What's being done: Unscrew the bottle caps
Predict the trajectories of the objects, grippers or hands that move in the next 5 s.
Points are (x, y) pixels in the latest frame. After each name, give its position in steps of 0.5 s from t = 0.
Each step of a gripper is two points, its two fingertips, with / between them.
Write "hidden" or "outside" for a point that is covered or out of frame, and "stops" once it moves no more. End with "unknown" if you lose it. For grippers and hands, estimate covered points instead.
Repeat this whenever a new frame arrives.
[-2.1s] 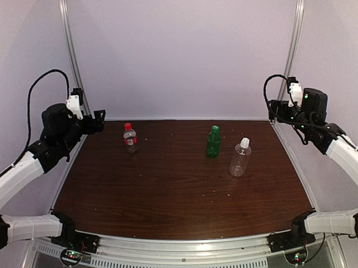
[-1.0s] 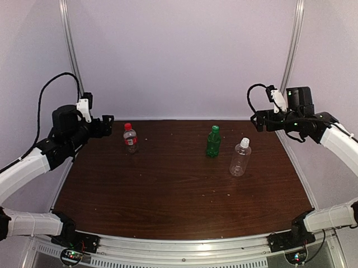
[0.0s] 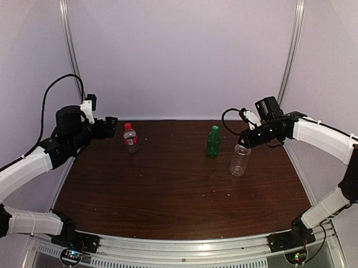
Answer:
clear plastic bottle: (240, 159) (230, 155) (203, 149) (181, 149) (176, 149) (176, 149) (176, 148) (176, 145) (175, 146) stops
white bottle cap: (245, 143) (237, 137) (215, 128) (194, 127) (189, 126) (187, 124) (184, 122) (183, 119) (182, 120) (181, 120) (179, 120)
robot's left gripper: (97, 120)/(117, 120) (110, 123)/(130, 126) (137, 126)/(153, 139) (166, 137)/(176, 157) (176, 141)/(182, 157) (177, 141)/(183, 153) (176, 141)/(183, 150) (176, 140)/(183, 148) (175, 141)/(182, 150) (180, 149)/(180, 160) (180, 150)/(179, 161)
robot's right gripper: (239, 142)/(245, 140) (236, 138)/(241, 136) (207, 125)/(211, 123) (186, 127)/(190, 125) (184, 124)/(187, 123) (182, 121)/(187, 120) (179, 118)/(188, 117) (178, 115)/(184, 115) (177, 119)/(181, 119) (177, 128)/(177, 124) (180, 132)/(178, 122)

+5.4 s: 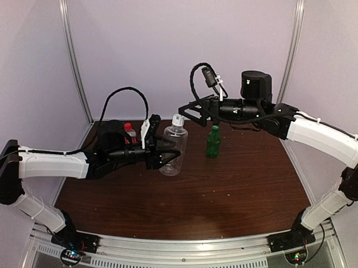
clear plastic bottle: (174, 150) (172, 146) (171, 147) (172, 150) (173, 157) (173, 151) (172, 149) (172, 149) (173, 158) (173, 159) (172, 155)
white bottle cap: (178, 120) (176, 117) (175, 117) (176, 120) (178, 127) (178, 122) (177, 120) (177, 120) (178, 128) (178, 129) (178, 125)
robot's left gripper: (175, 144)/(180, 153) (173, 140)/(178, 148) (172, 140)/(178, 148) (176, 149)/(177, 160) (178, 152)/(177, 163) (175, 146)/(178, 155) (174, 144)/(178, 153) (174, 144)/(178, 153) (178, 156)/(177, 167) (178, 154)/(177, 165) (176, 150)/(178, 159)
robot's right gripper: (179, 111)/(189, 106) (169, 118)/(180, 116) (169, 120)/(174, 118) (175, 131)/(174, 126) (183, 132)/(182, 121) (177, 117)/(189, 110) (171, 120)/(178, 117) (172, 120)/(176, 118) (178, 135)/(175, 129) (186, 136)/(181, 125) (176, 115)/(186, 108)

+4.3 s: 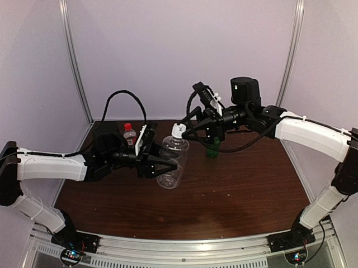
clear plastic bottle: (173, 161) (172, 156) (172, 152) (172, 150) (173, 153) (174, 161) (175, 164) (175, 162) (175, 158) (174, 154) (172, 150)
white bottle cap: (178, 130) (178, 126) (178, 122) (178, 121) (179, 123) (182, 128) (183, 131) (183, 129) (182, 126) (181, 123) (180, 119)
robot's left gripper: (178, 156)/(176, 167) (177, 151)/(178, 161) (174, 146)/(178, 155) (174, 145)/(178, 154) (177, 150)/(178, 160) (180, 160)/(177, 170) (181, 160)/(177, 170) (181, 158)/(177, 168) (181, 153)/(178, 163) (177, 148)/(179, 157) (174, 145)/(178, 153)
robot's right gripper: (183, 136)/(178, 126) (185, 123)/(186, 112) (169, 119)/(183, 115) (172, 121)/(176, 120) (175, 126)/(176, 122) (182, 135)/(178, 130) (184, 135)/(179, 129) (186, 137)/(180, 130) (188, 138)/(181, 126) (179, 114)/(187, 108) (170, 117)/(183, 115)

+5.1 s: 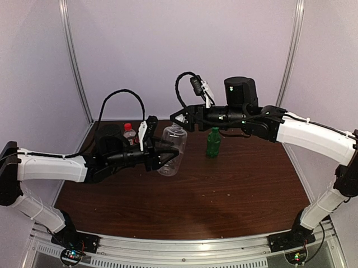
clear plastic bottle: (172, 149) (171, 147) (171, 154) (166, 156) (151, 146) (145, 142) (145, 143) (146, 144) (148, 146) (155, 152) (165, 161)
white bottle cap: (180, 118) (179, 117) (182, 115) (188, 118) (193, 147) (193, 169) (193, 177) stops
robot's left gripper: (173, 144)/(178, 152) (171, 142)/(176, 150) (172, 147)/(176, 156) (169, 149)/(172, 159) (147, 136)/(154, 144) (143, 136)/(151, 144) (143, 137)/(151, 144) (144, 138)/(152, 145) (145, 140)/(154, 148) (154, 146)/(161, 155) (167, 156)/(171, 166)
robot's right gripper: (170, 118)/(182, 116) (172, 116)/(176, 115) (176, 114)/(179, 112) (187, 114)/(189, 111) (191, 146)/(194, 143) (187, 174)/(191, 171) (187, 176)/(191, 173) (187, 177)/(192, 172) (188, 170)/(197, 163) (191, 141)/(200, 130) (177, 132)/(183, 121)

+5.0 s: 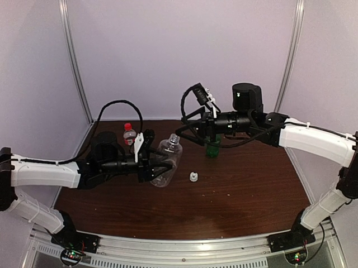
clear plastic bottle: (166, 161) (168, 161) (169, 160) (174, 147) (177, 148) (178, 154) (179, 157) stops
robot's left gripper: (168, 156)/(171, 166) (170, 156)/(173, 166) (167, 154)/(173, 167) (152, 144)/(166, 158) (124, 134)/(145, 141) (111, 127)/(133, 130) (107, 122)/(128, 124) (114, 121)/(132, 125) (121, 125)/(135, 129) (126, 126)/(132, 128) (127, 122)/(133, 124)
robot's right gripper: (176, 133)/(181, 122) (171, 141)/(173, 136) (171, 140)/(172, 137) (177, 131)/(180, 128) (175, 135)/(179, 132) (175, 140)/(179, 137) (174, 142)/(180, 138) (171, 145)/(182, 137) (171, 139)/(184, 130) (172, 141)/(184, 131) (171, 130)/(185, 119)

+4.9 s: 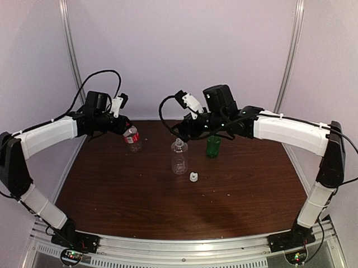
cola bottle with red cap and label: (132, 137) (149, 135) (156, 137) (163, 138) (166, 141) (165, 141) (166, 142) (168, 137) (171, 141) (174, 145) (175, 152)
robot's left gripper: (126, 123)/(132, 125) (138, 117)/(142, 120) (144, 117)/(145, 120) (154, 119)/(155, 123) (153, 117)/(155, 124) (148, 110)/(150, 121) (153, 116)/(154, 118) (153, 111)/(156, 111) (152, 110)/(160, 111) (153, 109)/(158, 122) (163, 116)/(158, 130)
robot's right gripper: (171, 131)/(185, 120) (170, 131)/(178, 114) (168, 141)/(172, 124) (162, 151)/(163, 137) (160, 149)/(161, 140) (159, 151)/(159, 142) (160, 152)/(160, 143) (160, 143)/(167, 133) (165, 142)/(174, 131) (169, 147)/(173, 135) (170, 163)/(166, 150)

